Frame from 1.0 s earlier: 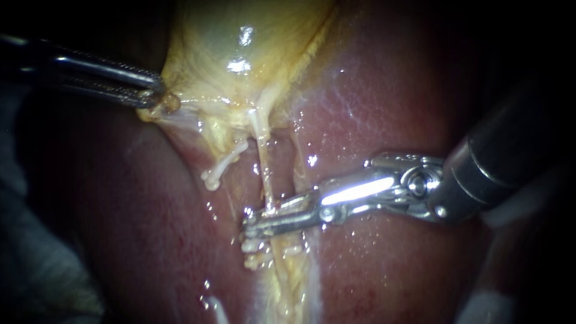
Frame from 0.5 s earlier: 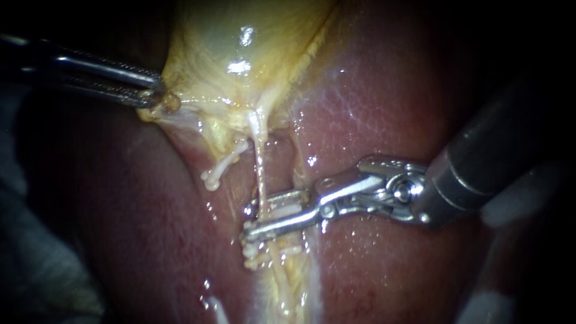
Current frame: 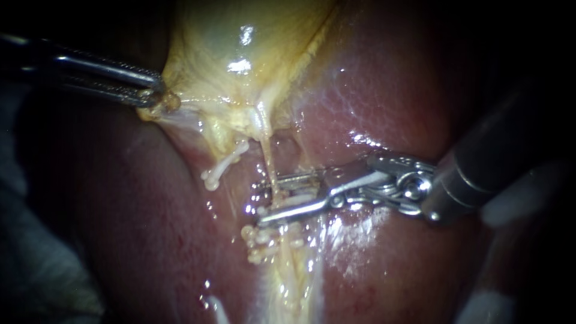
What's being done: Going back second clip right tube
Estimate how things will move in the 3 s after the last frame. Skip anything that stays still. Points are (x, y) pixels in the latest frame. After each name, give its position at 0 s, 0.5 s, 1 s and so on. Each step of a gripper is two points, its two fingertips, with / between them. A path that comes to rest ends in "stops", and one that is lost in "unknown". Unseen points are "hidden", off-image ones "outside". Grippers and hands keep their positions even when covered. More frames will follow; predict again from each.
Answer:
white surgical clip: (287, 205) (298, 226) (268, 229) (264, 223) (272, 218) (279, 217) (284, 217)
white surgical clip: (276, 234) (288, 247) (276, 244) (269, 236) (271, 231) (276, 231) (281, 231)
left gripper: (165, 85)/(157, 103) (165, 85)/(157, 103) (164, 85)/(156, 103) (164, 85)/(156, 103) (168, 86)/(160, 104) (173, 89)/(166, 107) (177, 92)/(170, 110)
right gripper: (256, 187)/(258, 221) (269, 205)/(274, 254) (263, 226)/(277, 276) (264, 213)/(275, 261) (289, 184)/(295, 235) (327, 160)/(333, 218) (357, 140)/(364, 204)

